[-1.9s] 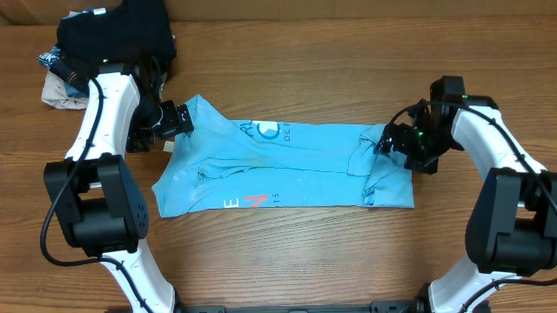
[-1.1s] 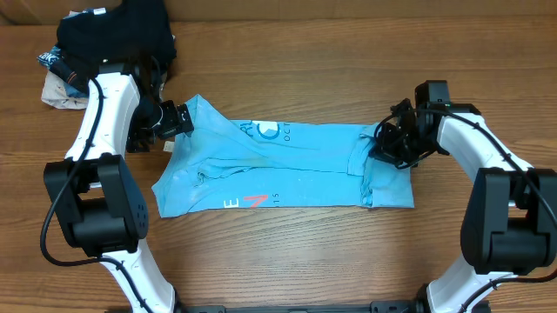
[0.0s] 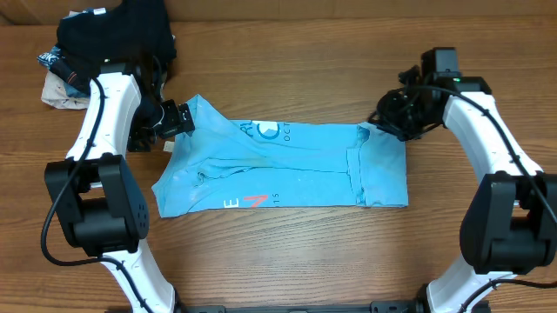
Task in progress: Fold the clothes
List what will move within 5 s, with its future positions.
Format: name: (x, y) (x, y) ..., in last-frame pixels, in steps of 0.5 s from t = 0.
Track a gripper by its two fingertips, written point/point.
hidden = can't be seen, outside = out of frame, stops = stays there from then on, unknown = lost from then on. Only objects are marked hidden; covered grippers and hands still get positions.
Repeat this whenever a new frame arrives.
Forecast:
robot's right gripper: (371, 122)/(379, 126) (383, 130)/(384, 131) (350, 139)/(350, 139) (383, 128)/(385, 129) (378, 138)/(381, 139) (355, 152)/(358, 154) (353, 161)/(353, 161) (373, 131)/(377, 134) (357, 142)/(358, 143) (381, 143)/(381, 143) (392, 141)/(403, 149)

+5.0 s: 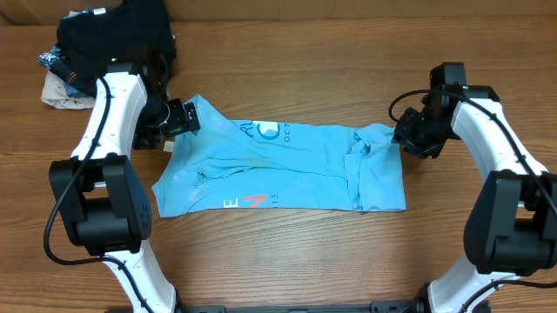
light blue printed T-shirt: (274, 164) (274, 164) (270, 164) (273, 164) (273, 164) (273, 164) (275, 163) (280, 162) (293, 159) stops
robot's right gripper: (392, 141)/(403, 149) (368, 141)/(380, 149) (344, 154)/(345, 155) (363, 129)/(392, 143) (378, 123)/(387, 127) (384, 128)/(404, 136) (383, 135)/(389, 138) (409, 135)/(409, 135) (420, 130)/(447, 144) (414, 127)/(430, 137) (379, 148)/(386, 152)

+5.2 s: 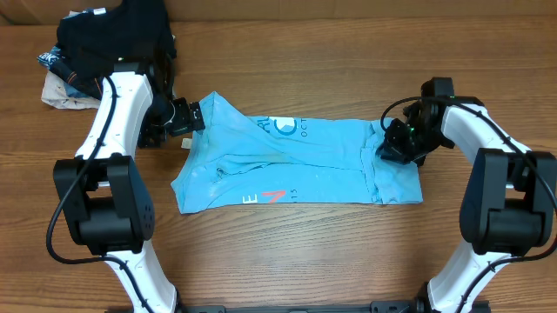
light blue printed T-shirt: (292, 159) (292, 159) (292, 159) (292, 159) (292, 159) (292, 159) (293, 159) (298, 159) (315, 161) (312, 161) (305, 161)
robot's right gripper: (377, 153)/(382, 156) (386, 132)/(414, 149) (413, 135)/(450, 151) (397, 148)/(430, 162) (394, 152)/(422, 166) (410, 151)/(433, 169) (406, 162)/(410, 167) (417, 167)/(417, 167) (442, 167)/(442, 167) (419, 162)/(419, 162) (400, 166)/(401, 166)

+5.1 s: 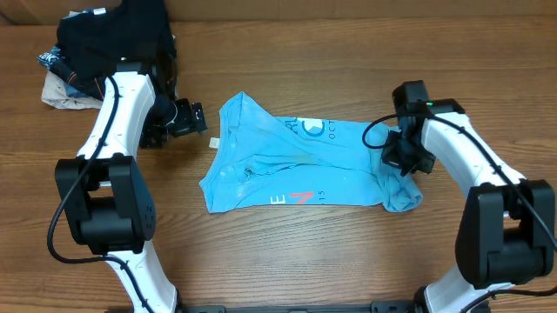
robot's right gripper: (402, 166)/(402, 166) (422, 152)/(422, 152) (419, 150)/(420, 150) (403, 148)/(404, 148) (379, 156)/(380, 156) (373, 159)/(374, 159) (323, 166)/(340, 167) (340, 155)/(358, 158) (347, 176)/(347, 176) (349, 191)/(349, 191) (346, 119)/(354, 122)

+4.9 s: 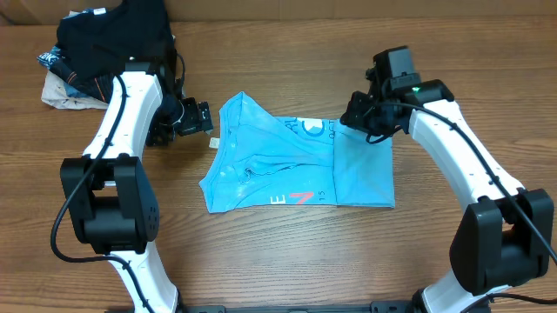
light blue printed T-shirt: (293, 160) (293, 160) (293, 160) (293, 160) (293, 160) (293, 160) (294, 160) (295, 162) (291, 164) (282, 165) (246, 163)
robot's left gripper: (170, 143)/(208, 131) (170, 143)/(208, 132) (170, 143)/(209, 131) (185, 148)/(221, 136) (194, 145)/(228, 134) (208, 144)/(239, 134) (229, 145)/(254, 133) (244, 150)/(258, 145) (249, 152)/(250, 152) (217, 163)/(217, 162) (165, 159)/(165, 159)
robot's right gripper: (345, 119)/(354, 122) (341, 130)/(345, 132) (335, 106)/(360, 114) (349, 96)/(392, 109) (389, 88)/(431, 106) (442, 93)/(483, 117) (441, 91)/(482, 115) (441, 91)/(482, 115) (441, 91)/(482, 115) (437, 97)/(477, 120) (437, 94)/(476, 117)

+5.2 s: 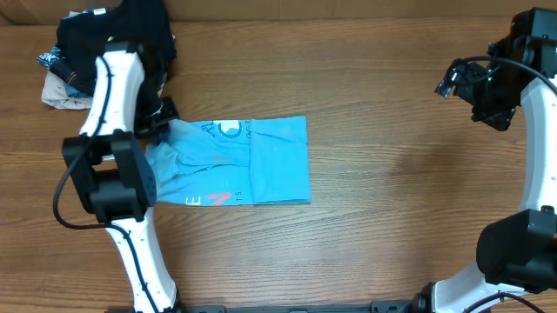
light blue printed T-shirt: (231, 163) (252, 162) (270, 162) stops
robot's left gripper: (168, 141)/(168, 141) (226, 133)/(227, 133) (281, 136)/(282, 136) (280, 134)/(295, 134) (271, 128)/(295, 128) (194, 130)/(236, 124) (222, 160)/(255, 152) (237, 156)/(249, 153) (256, 161)/(256, 161) (280, 165)/(281, 165) (311, 181)/(314, 181)
robot's right gripper: (435, 93)/(474, 115) (406, 119)/(439, 140) (388, 132)/(421, 151) (387, 132)/(420, 151) (383, 128)/(414, 147) stops

